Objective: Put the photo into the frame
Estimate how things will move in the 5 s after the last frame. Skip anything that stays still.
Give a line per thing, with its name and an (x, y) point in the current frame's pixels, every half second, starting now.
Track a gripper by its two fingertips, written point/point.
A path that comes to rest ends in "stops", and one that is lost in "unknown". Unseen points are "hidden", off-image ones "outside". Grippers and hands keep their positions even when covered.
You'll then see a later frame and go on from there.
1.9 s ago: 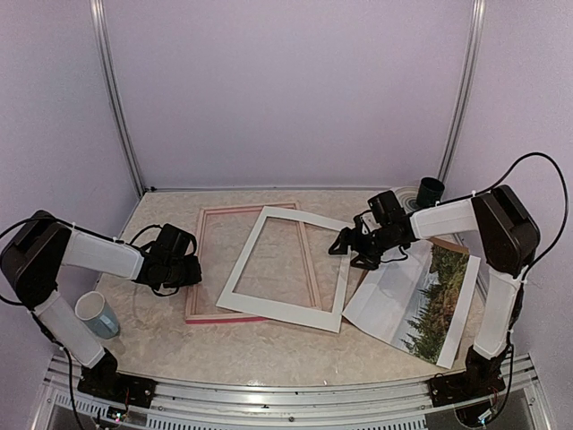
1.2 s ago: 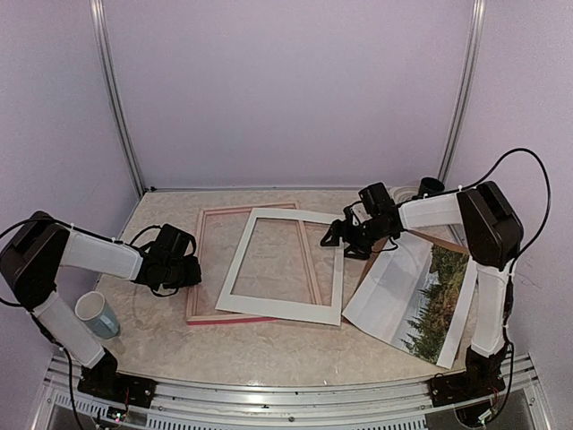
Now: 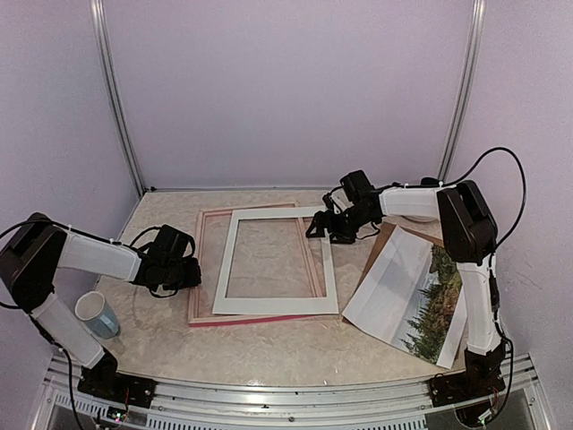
white mat board: (277, 257) (270, 260) (269, 260) (269, 260) (269, 260) (269, 259) (267, 257) (266, 256) (265, 257) (264, 254) (261, 252)
robot's left gripper: (192, 277)/(198, 276) (191, 279)/(199, 278) (190, 279)/(198, 278) (185, 278)/(199, 275) (177, 272)/(190, 267) (180, 266)/(193, 261) (185, 264)/(198, 259) stops
robot's right gripper: (307, 235)/(328, 241) (309, 241)/(327, 249) (323, 249)/(338, 262) (320, 253)/(329, 266) (318, 257)/(325, 267) (319, 261)/(321, 264) (316, 255)/(317, 255) (313, 246)/(313, 246) (314, 254)/(315, 254) (313, 246)/(313, 247) (310, 239)/(311, 240)

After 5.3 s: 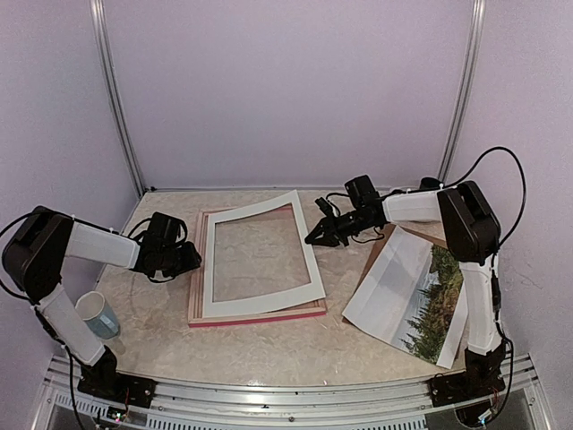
robot's left gripper: (187, 264)/(200, 259) (188, 264)/(201, 259) (188, 263)/(201, 258) (188, 263)/(201, 258) (188, 263)/(201, 257) (185, 253)/(210, 244) (195, 256)/(224, 246) stops
robot's right gripper: (306, 241)/(307, 242) (303, 248)/(305, 249) (299, 247)/(302, 249) (300, 247)/(307, 252) (305, 239)/(318, 244) (332, 250)/(352, 249) (339, 294)/(363, 281) (341, 326)/(365, 307) (344, 325)/(365, 309) (345, 322)/(363, 308) (349, 318)/(363, 307)

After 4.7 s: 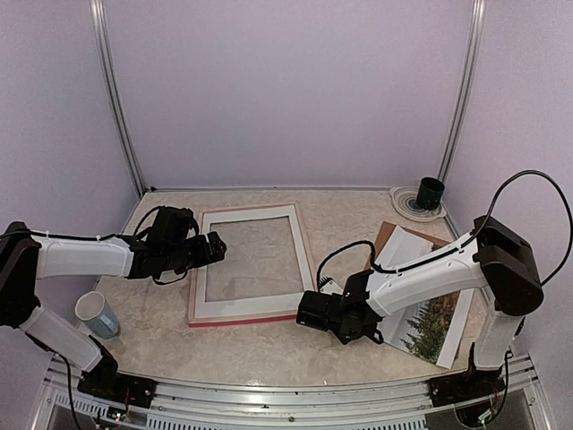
landscape photo with white back: (415, 292) (416, 291) (405, 289) (394, 287) (323, 208) (305, 173) (340, 237) (334, 255) (320, 261) (311, 260) (298, 264)
robot's right gripper: (346, 322)/(363, 308) (349, 317)/(362, 307) (355, 310)/(355, 310) (341, 277)/(341, 277) (309, 171)/(309, 171) (386, 154)/(386, 154) (408, 217)/(408, 217) (400, 248)/(400, 248) (388, 261)/(390, 262) (376, 266)/(385, 271) (350, 280)/(366, 286)

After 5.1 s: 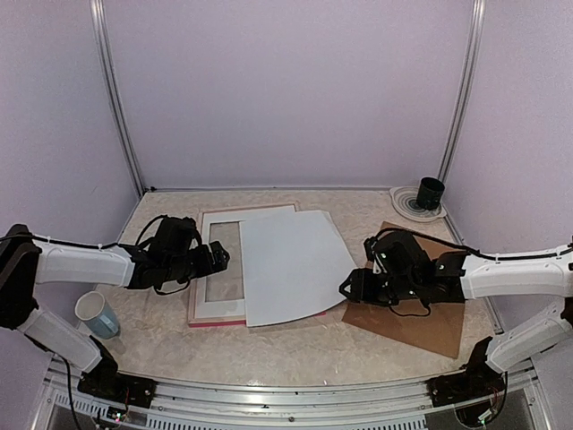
landscape photo with white back: (295, 265) (294, 267) (294, 267) (294, 267) (293, 267) (292, 266) (291, 263) (290, 258) (290, 255) stops
robot's left gripper: (198, 266)/(228, 256) (200, 265)/(230, 255) (218, 267)/(248, 258) (231, 274)/(262, 266) (233, 281)/(263, 271) (236, 288)/(266, 278) (239, 286)/(268, 276) (240, 273)/(267, 261) (236, 262)/(260, 251) (238, 254)/(255, 247) (237, 257)/(248, 253)
robot's right gripper: (340, 289)/(358, 292) (336, 314)/(364, 309) (348, 271)/(374, 273) (333, 255)/(353, 263) (330, 253)/(348, 261) (329, 255)/(346, 262) (328, 254)/(345, 263) stops

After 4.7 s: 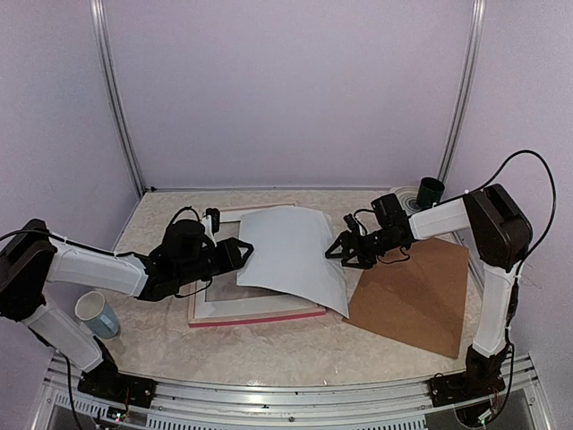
landscape photo with white back: (290, 253) (291, 253) (292, 254) (292, 257) (291, 261) (287, 260) (282, 259) (278, 258) stops
robot's left gripper: (239, 252)/(252, 248) (234, 260)/(243, 257) (239, 263)/(245, 261) (239, 266)/(242, 265) (238, 261)/(240, 260) (231, 257)/(234, 256) (222, 256)/(226, 256) (193, 251)/(206, 246) (207, 265)/(222, 261) (221, 269)/(237, 266) (224, 274)/(240, 272)
robot's right gripper: (327, 256)/(342, 264) (327, 256)/(342, 264) (326, 256)/(342, 265) (327, 256)/(342, 265) (329, 256)/(346, 266) (322, 250)/(341, 260) (314, 248)/(334, 256) (308, 249)/(330, 254) (316, 248)/(334, 257) (323, 245)/(335, 258) (320, 244)/(331, 258)

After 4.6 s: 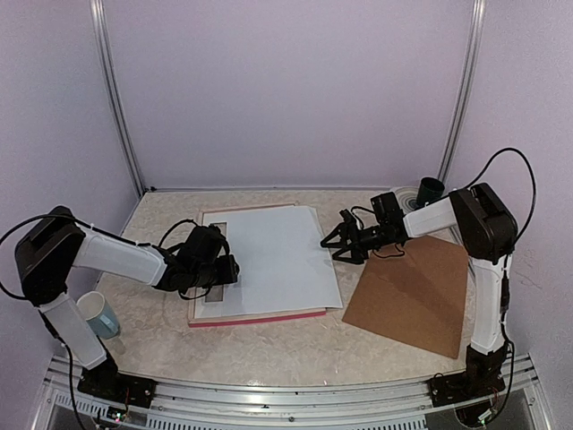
landscape photo with white back: (276, 258) (275, 258) (274, 257) (272, 257) (268, 257) (264, 257) (262, 256) (260, 254) (255, 254) (254, 253) (254, 249)
robot's left gripper: (222, 271)/(238, 269) (225, 274)/(241, 272) (226, 276)/(241, 274) (226, 277)/(242, 274) (226, 276)/(242, 274) (227, 270)/(242, 268) (205, 246)/(220, 240) (183, 263)/(198, 257) (177, 266)/(191, 259) stops
robot's right gripper: (322, 245)/(334, 258) (319, 243)/(330, 258) (321, 248)/(325, 258) (317, 248)/(319, 254) (312, 249)/(312, 251) (305, 253)/(306, 257) (303, 254)/(303, 254) (294, 243)/(294, 243) (290, 241)/(290, 241) (285, 225)/(285, 225) (289, 249)/(289, 249)

